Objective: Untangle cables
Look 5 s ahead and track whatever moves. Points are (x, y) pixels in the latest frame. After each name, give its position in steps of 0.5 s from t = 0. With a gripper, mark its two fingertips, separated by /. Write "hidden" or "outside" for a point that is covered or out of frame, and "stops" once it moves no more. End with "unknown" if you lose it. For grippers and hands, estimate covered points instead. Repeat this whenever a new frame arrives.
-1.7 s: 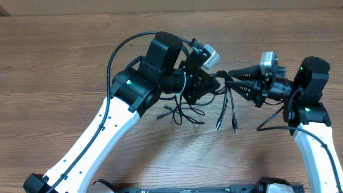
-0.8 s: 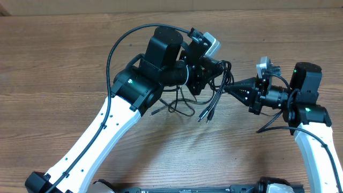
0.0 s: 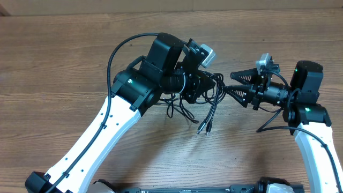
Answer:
thick black cable with silver plugs: (212, 96) (213, 94) (216, 94) (217, 93) (216, 85) (215, 73) (210, 83) (211, 88) (212, 89) (215, 92) (217, 95)
medium black cable: (190, 99) (189, 98) (189, 98) (190, 97) (190, 92) (192, 83) (192, 88) (193, 91) (194, 93) (196, 94) (198, 96)
thin black cable: (206, 97) (206, 96) (208, 96) (209, 96) (209, 90) (211, 82) (207, 88) (209, 91) (210, 93) (212, 94) (214, 96)
robot's left gripper: (213, 84)/(214, 84) (216, 81)/(216, 81) (217, 80)/(217, 80) (220, 82)/(220, 82) (216, 63)/(216, 63) (214, 52)/(214, 52) (210, 73)/(210, 73) (216, 77)/(216, 77) (211, 72)/(211, 72) (209, 70)/(209, 70) (214, 80)/(214, 80)
robot's right gripper: (225, 87)/(230, 76) (225, 87)/(227, 82) (225, 88)/(227, 83) (226, 85)/(226, 85) (225, 90)/(225, 90) (215, 96)/(215, 94) (231, 80)/(242, 75) (226, 80)/(233, 71) (226, 82)/(232, 72) (226, 81)/(232, 71) (226, 80)/(233, 70)

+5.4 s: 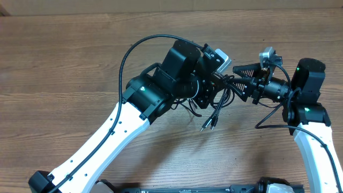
thick black cable with silver plugs: (219, 96) (222, 95) (229, 92) (229, 88) (228, 83) (228, 79) (227, 79) (226, 79) (229, 88) (222, 88) (193, 78)
medium black cable: (199, 98) (206, 99) (213, 100) (210, 99) (207, 98) (205, 96) (203, 96) (202, 96) (206, 102) (200, 100) (174, 87)
thin black cable: (215, 98) (218, 99) (224, 96) (227, 94) (229, 92) (232, 90) (232, 90) (233, 90) (241, 101) (241, 110) (228, 108)
robot's left gripper: (225, 86)/(225, 87) (233, 96)/(233, 96) (235, 102)/(235, 102) (234, 101)/(234, 101) (232, 99)/(232, 99) (227, 95)/(228, 95) (228, 96)/(228, 96) (230, 98)/(230, 98) (235, 106)/(235, 106) (230, 97)/(230, 97) (190, 79)/(192, 78)
robot's right gripper: (226, 80)/(233, 69) (226, 78)/(234, 67) (231, 71)/(245, 64) (239, 66)/(259, 62) (242, 65)/(264, 62) (243, 64)/(266, 62) (243, 64)/(266, 62) (243, 64)/(266, 62) (256, 63)/(275, 68) (254, 63)/(277, 69) (249, 71)/(273, 77)

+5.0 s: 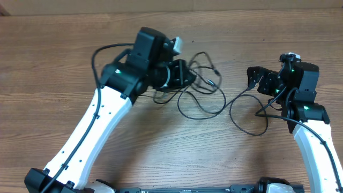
thick black cable with silver plugs: (193, 78) (176, 88) (175, 88) (174, 88) (174, 88) (175, 87) (199, 72) (235, 86) (250, 102) (247, 105) (239, 112)
robot's left gripper: (190, 79)/(192, 78) (122, 84)/(152, 79) (112, 81)/(142, 76) (108, 82)/(138, 77) stops
robot's right gripper: (249, 71)/(273, 77) (237, 79)/(258, 84) (218, 93)/(235, 97) (204, 109)/(222, 121) (206, 103)/(217, 121) (203, 111)/(203, 111) (208, 53)/(208, 53) outside outside outside outside

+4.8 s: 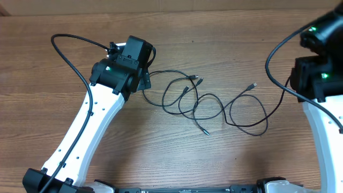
thick black cable with silver plugs: (239, 110) (239, 114) (239, 120) (236, 123) (232, 126) (229, 128) (224, 111) (232, 96) (237, 93) (236, 92) (235, 91)
robot's right gripper: outside (308, 14)/(308, 14) (247, 67)/(247, 67) (224, 93)/(227, 92) (208, 101)/(224, 94) (212, 104)/(217, 99) (212, 75)/(212, 75) (236, 67)/(236, 67) (262, 76)/(262, 76) (248, 87)/(261, 91) (254, 85)/(258, 86)

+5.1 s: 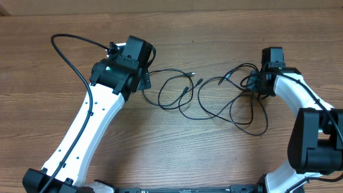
thick black cable with silver plugs: (234, 90) (236, 83) (295, 45) (322, 59) (330, 71) (328, 87) (327, 96) stops
robot's right gripper: (256, 86)/(256, 86) (254, 70)/(254, 70) (326, 1)/(326, 1) outside outside outside (308, 58)/(321, 75) (214, 82)/(230, 85) (166, 99)/(185, 97) (153, 106)/(175, 101) (166, 104)/(187, 93)

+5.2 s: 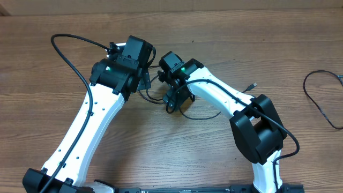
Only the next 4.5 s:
medium black cable: (165, 86) (165, 86) (165, 86) (169, 82) (181, 72) (224, 51) (289, 42) (306, 41) (317, 42) (317, 43)
robot's right gripper: (173, 104)/(188, 87) (167, 107)/(166, 84) (166, 115)/(164, 93) (166, 110)/(166, 110) (176, 74)/(176, 74) (244, 37)/(244, 37) outside outside (331, 15)/outside (270, 16)/(292, 15)

